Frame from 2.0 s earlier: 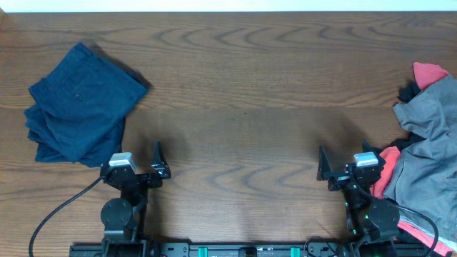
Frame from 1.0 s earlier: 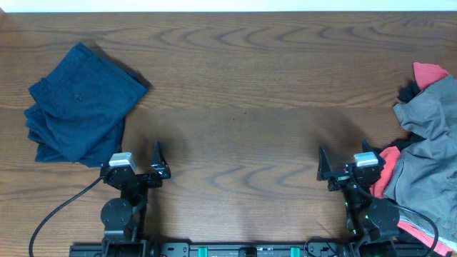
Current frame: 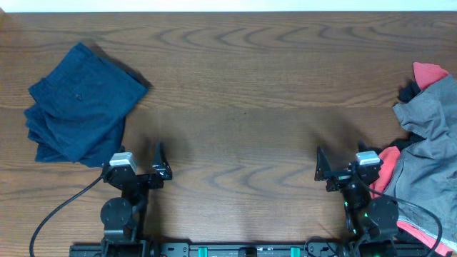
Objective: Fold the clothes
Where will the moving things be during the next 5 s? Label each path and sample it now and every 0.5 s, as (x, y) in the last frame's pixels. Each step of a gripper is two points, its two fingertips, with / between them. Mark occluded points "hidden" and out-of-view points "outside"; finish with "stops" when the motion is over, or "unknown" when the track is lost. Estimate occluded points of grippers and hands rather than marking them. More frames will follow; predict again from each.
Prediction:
grey shorts: (431, 158) (431, 158) (431, 158) (431, 158) (431, 158) (431, 158) (431, 158) (425, 149) (391, 134) (346, 124) (335, 122)
red garment: (423, 161) (423, 161) (421, 161) (414, 163) (414, 163) (414, 163) (414, 163) (413, 160) (411, 156) (410, 152) (407, 152)
black garment: (423, 153) (423, 153) (423, 153) (423, 153) (423, 153) (423, 153) (423, 153) (420, 151) (412, 147) (403, 146) (402, 145)
robot's left gripper: (125, 147)/(161, 144) (130, 160)/(165, 155) (132, 164)/(168, 157) (135, 166)/(169, 158) (135, 166)/(169, 158) (135, 166)/(169, 158) (135, 166)/(169, 158) (135, 165)/(169, 157) (135, 164)/(169, 157) (134, 161)/(169, 153) (141, 154)/(173, 143)
robot's right gripper: (319, 148)/(356, 142) (329, 151)/(367, 155) (340, 161)/(377, 174) (372, 180)/(404, 207) (386, 191)/(403, 207) (389, 177)/(410, 199) (395, 186)/(395, 186) (403, 138)/(403, 138) (325, 101)/(325, 101) (242, 80)/(243, 80) (256, 106)/(286, 102)

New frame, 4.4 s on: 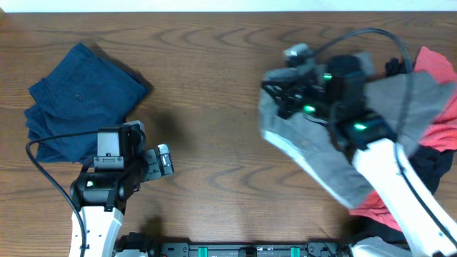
grey shorts: (348, 124) (337, 123) (326, 121) (319, 120) (304, 110) (290, 102) (280, 97) (270, 91) (264, 89) (256, 99) (230, 106)
red garment: (411, 151) (408, 152) (405, 153) (403, 153) stops
black garment: (403, 146) (402, 146) (401, 145) (400, 144) (397, 143) (394, 142) (392, 141) stops
robot's left gripper: (135, 162)/(169, 155) (136, 158)/(169, 147) (167, 143)/(194, 132) (201, 132)/(226, 126) (220, 130)/(221, 130) (151, 62)/(168, 53) (189, 147)/(217, 134) (226, 166)/(254, 154) (238, 169)/(244, 165) (207, 175)/(208, 174) (161, 173)/(161, 173)
robot's right gripper: (257, 82)/(257, 82) (234, 104)/(262, 95) (346, 142)/(383, 158) (348, 164)/(378, 185) (347, 163)/(378, 184) (347, 163)/(378, 184) (348, 161)/(379, 183) (347, 162)/(379, 183) (347, 162)/(379, 183) (347, 164)/(379, 184) (342, 180)/(357, 189)

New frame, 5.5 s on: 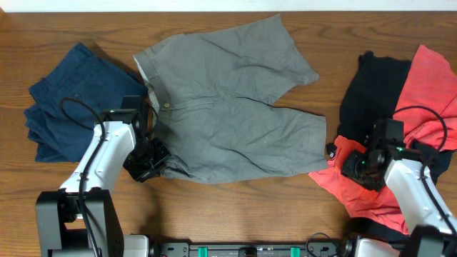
grey shorts: (230, 106) (230, 106) (230, 106) (230, 106) (230, 106) (230, 106) (230, 107) (235, 113) (240, 118) (237, 128) (235, 133)
red garment: (400, 154) (407, 141) (427, 138) (428, 139) (429, 140) (430, 140) (430, 140) (426, 144) stops
black garment: (389, 139) (391, 136) (410, 145) stops
robot's left gripper: (161, 174)/(161, 173) (161, 174)/(161, 173) (160, 174)/(162, 173) (160, 174)/(162, 172) (160, 174)/(162, 172) (160, 174)/(162, 172) (160, 178)/(161, 178) (166, 183)/(167, 183) (162, 188)/(163, 188) (149, 164)/(150, 164) (152, 167)/(153, 167)
robot's right gripper: (344, 169)/(356, 176) (372, 152)/(387, 163) (410, 163)/(426, 185) (345, 148)/(366, 166) (320, 155)/(338, 169) (314, 162)/(323, 170) (320, 172)/(320, 172) (352, 151)/(352, 151) (379, 123)/(379, 123) (353, 62)/(353, 62) (331, 128)/(348, 133)

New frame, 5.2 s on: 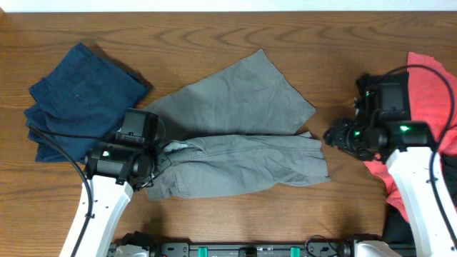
robot's left gripper: (152, 167)/(153, 167) (152, 168)/(153, 167) (152, 168)/(153, 167) (152, 168)/(153, 167) (152, 168)/(153, 168) (152, 168)/(153, 168) (152, 168)/(153, 168) (152, 169)/(152, 169) (146, 155)/(147, 154) (147, 163)/(147, 163) (147, 164)/(148, 163)
robot's right gripper: (324, 135)/(341, 144) (308, 139)/(325, 153) (309, 146)/(309, 146) (322, 125)/(322, 125) (320, 131)/(334, 137) (300, 143)/(312, 145) (300, 145)/(300, 145) (317, 109)/(317, 109) (326, 78)/(327, 78) (291, 95)/(305, 97) (275, 100)/(291, 109)

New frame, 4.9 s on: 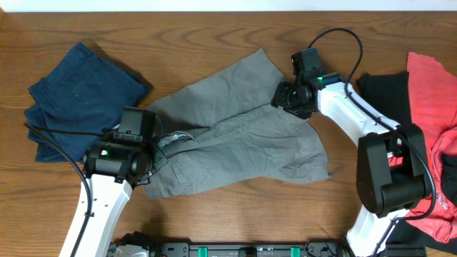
grey shorts: (235, 130) (235, 130) (234, 131) (234, 133) (236, 136) (240, 128) (234, 117) (228, 116) (223, 117) stops
robot's left gripper: (147, 164)/(148, 163) (147, 164)/(148, 163) (147, 164)/(148, 164) (147, 164)/(148, 164) (147, 165)/(148, 165) (149, 165)/(150, 165) (149, 151)/(150, 150) (144, 148)/(145, 147) (141, 146)/(145, 142) (128, 145)/(146, 124) (148, 152)/(169, 136)
robot's right gripper: (274, 101)/(290, 108) (276, 104)/(291, 112) (284, 112)/(287, 114) (287, 114)/(290, 116) (300, 119)/(300, 119) (321, 100)/(321, 100) (310, 54)/(310, 54) (287, 58)/(287, 58) (266, 45)/(279, 45) (283, 81)/(295, 83) (296, 108)/(312, 110)

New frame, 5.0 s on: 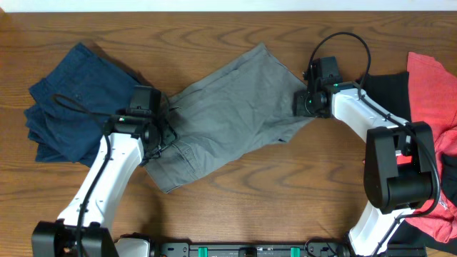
grey shorts: (223, 119) (258, 121) (258, 121) (261, 121) (260, 122) (245, 130) (225, 132) (227, 140) (233, 142) (244, 143) (248, 148)
robot's left gripper: (148, 152)/(169, 136) (154, 161)/(183, 146) (162, 157)/(192, 145) (182, 154)/(199, 147) (186, 157)/(186, 157) (168, 143)/(169, 142) (175, 119)/(176, 118) (178, 119)/(178, 119) (193, 123)/(194, 122) (229, 128)/(229, 128) (246, 135)/(260, 133)
robot's right gripper: (296, 108)/(312, 110) (330, 127)/(346, 132) (337, 100)/(358, 107) (332, 103)/(353, 109) (313, 108)/(320, 108) (256, 134)/(259, 133) (195, 168)/(199, 165) (227, 139)/(240, 134) (280, 147)/(291, 144) (281, 153)/(291, 151) (281, 154)/(292, 151)

